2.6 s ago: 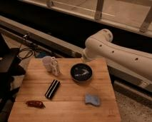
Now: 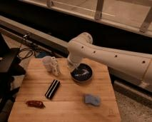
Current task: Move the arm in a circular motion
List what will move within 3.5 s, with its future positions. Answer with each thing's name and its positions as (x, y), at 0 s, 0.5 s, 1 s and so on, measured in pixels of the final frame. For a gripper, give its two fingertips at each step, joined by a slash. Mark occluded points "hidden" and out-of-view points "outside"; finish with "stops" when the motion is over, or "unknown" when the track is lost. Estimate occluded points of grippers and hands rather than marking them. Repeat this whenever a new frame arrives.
robot's right gripper: (70, 71)/(71, 69) (70, 71)/(72, 70) (74, 73)/(75, 72) (90, 75)/(91, 74) (94, 67)/(95, 66) (83, 63)/(86, 61) (83, 66)/(85, 65) (82, 65)/(83, 64)

